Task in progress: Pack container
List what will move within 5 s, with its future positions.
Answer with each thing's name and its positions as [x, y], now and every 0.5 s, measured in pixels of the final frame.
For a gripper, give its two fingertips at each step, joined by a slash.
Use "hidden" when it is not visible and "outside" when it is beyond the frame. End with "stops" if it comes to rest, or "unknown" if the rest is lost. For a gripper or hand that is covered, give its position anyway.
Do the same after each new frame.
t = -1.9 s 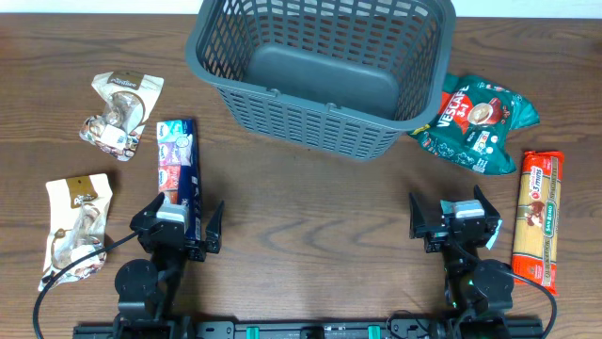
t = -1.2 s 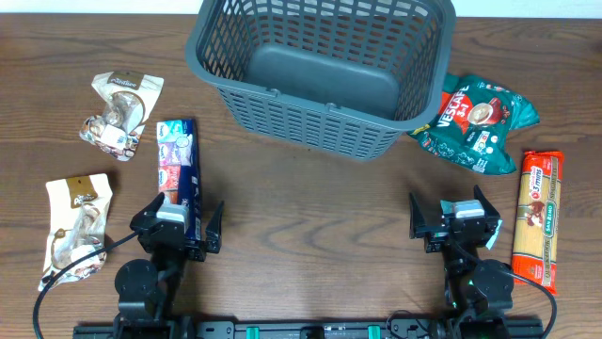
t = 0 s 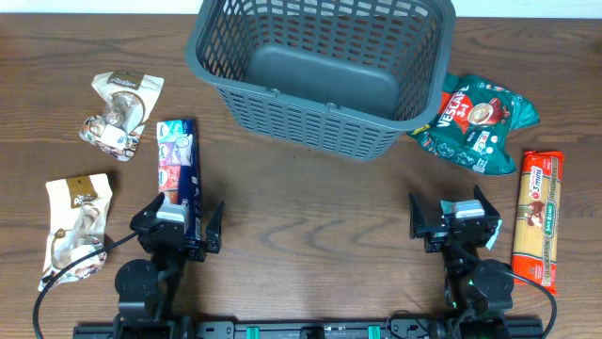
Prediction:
robot's left gripper: [165, 194]/[215, 203] [165, 194]/[215, 203] [165, 194]/[215, 202] [153, 195]/[205, 195] [131, 156]/[188, 154] [116, 135]/[173, 136] [144, 144]/[149, 144] [173, 136]/[174, 136] [190, 93]/[191, 94] [202, 78]/[203, 78] [223, 66]/[224, 66]
robot's right gripper: [415, 195]/[467, 188] [415, 195]/[467, 188] [415, 194]/[468, 187] [421, 196]/[472, 195] [447, 171]/[506, 176] [459, 83]/[469, 83] [450, 73]/[450, 73] [428, 117]/[428, 117] [409, 128]/[409, 128] [387, 149]/[387, 149] [385, 143]/[385, 143]

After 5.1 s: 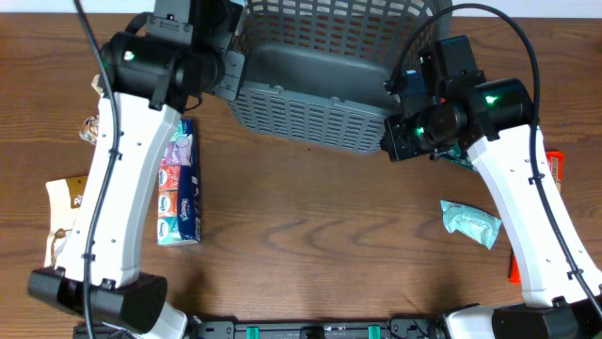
robot's left gripper: [226, 67]/[227, 67] [230, 70]/[230, 70] [228, 76]/[229, 76] [226, 93]/[226, 93] [227, 96]/[228, 96] [220, 88]/[235, 94] [186, 95]/[224, 110] [100, 131]/[155, 132] [111, 151]/[157, 148] [93, 157]/[139, 151] [93, 157]/[140, 151]
robot's right gripper: [387, 143]/[387, 143] [388, 139]/[388, 139] [391, 137]/[391, 137] [394, 134]/[394, 134] [395, 129]/[395, 129] [392, 144]/[397, 142] [389, 159]/[437, 151] [521, 109]/[586, 136] [533, 104]/[582, 130] [491, 114]/[528, 133] [486, 129]/[487, 130]

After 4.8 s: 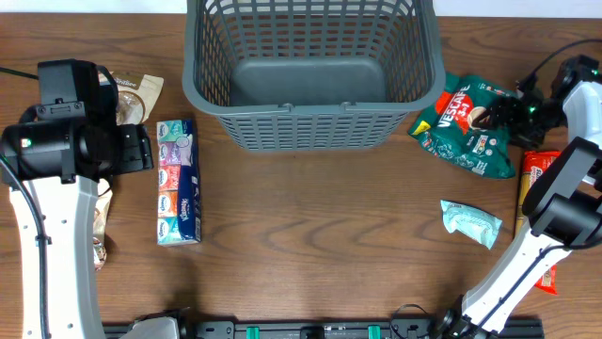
green Nescafe bag: [471, 125] [467, 124] [479, 53] [408, 18] [324, 68] [334, 81] stops
robot's right gripper: [479, 126]/[500, 138] [483, 130]/[485, 131] [587, 33]/[590, 33] outside [338, 80]/[338, 79] [331, 85]/[347, 58] [462, 63]/[528, 53] [547, 151]/outside [522, 195]/[569, 222] [510, 202]/[553, 224] [519, 208]/[557, 232]

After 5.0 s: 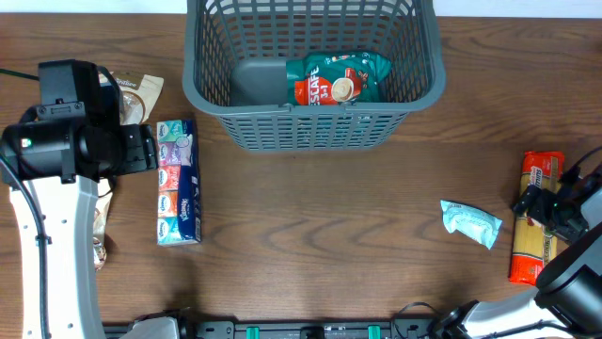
orange spaghetti packet: [537, 220] [535, 187] [517, 116] [441, 38] [349, 49] [327, 79] [309, 95] [298, 98] stops
robot's right gripper: [519, 208]/[557, 232] [540, 205]/[542, 206] [564, 49]/[567, 50] [402, 13]/[404, 11] [344, 36]/[345, 34] [318, 76]/[319, 72] [302, 72]/[321, 27] [414, 53]/[465, 15] [446, 136]/[500, 116] [451, 236]/[503, 214] [456, 209]/[494, 176]

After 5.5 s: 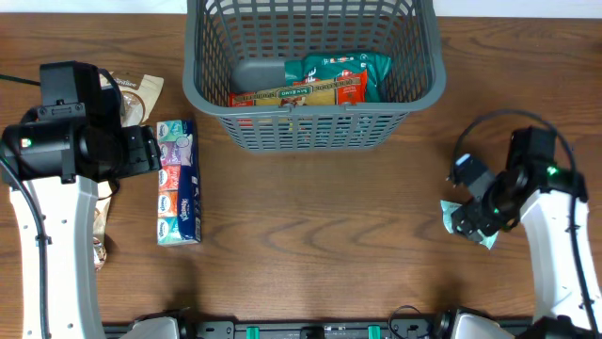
small light teal packet: [470, 223] [470, 222] [469, 221] [475, 172] [483, 98] [491, 24] [395, 5] [332, 37] [324, 98] hidden hidden
robot's left gripper: [106, 162]/[150, 154] [100, 163]/[145, 155] [101, 166]/[146, 158] [101, 167]/[146, 159] [101, 167]/[146, 159] [101, 167]/[146, 159] [101, 167]/[146, 159] [100, 167]/[146, 159] [98, 167]/[148, 158] [97, 168]/[149, 158] [117, 170]/[169, 167]
robot's right gripper: [455, 227]/[487, 201] [447, 236]/[477, 209] [451, 227]/[471, 209] [461, 216]/[461, 216] [481, 169]/[481, 169] outside outside [319, 33]/[319, 33] [324, 87]/[346, 75] [325, 67]/[369, 43] [485, 48]/[553, 61]

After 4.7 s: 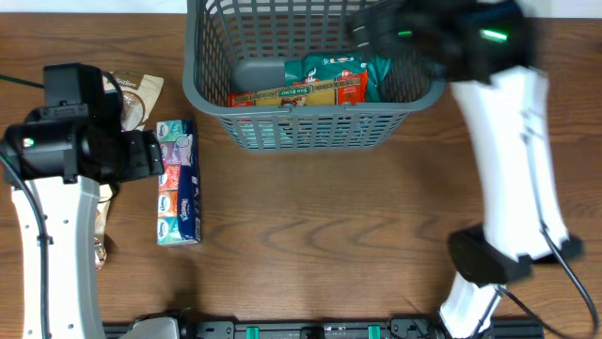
blue Kleenex tissue multipack: [179, 182] [179, 182] [179, 182] [179, 182] [177, 183] [152, 144] [147, 55] [261, 23] [320, 46] [317, 71] [305, 62]
robot's left gripper: [101, 168]/[153, 159] [118, 170]/[170, 168] [141, 158]/[190, 157] [147, 192]/[191, 189] [161, 195]/[197, 192] [153, 153]/[160, 152] [122, 16]/[134, 17] [291, 3]/[295, 12] [305, 51]/[307, 59] [300, 39]/[312, 84] outside/[284, 39]
robot's right gripper: [365, 26]/[423, 8] [482, 60]/[540, 77] [443, 119]/[488, 132] [438, 129]/[483, 140] stops

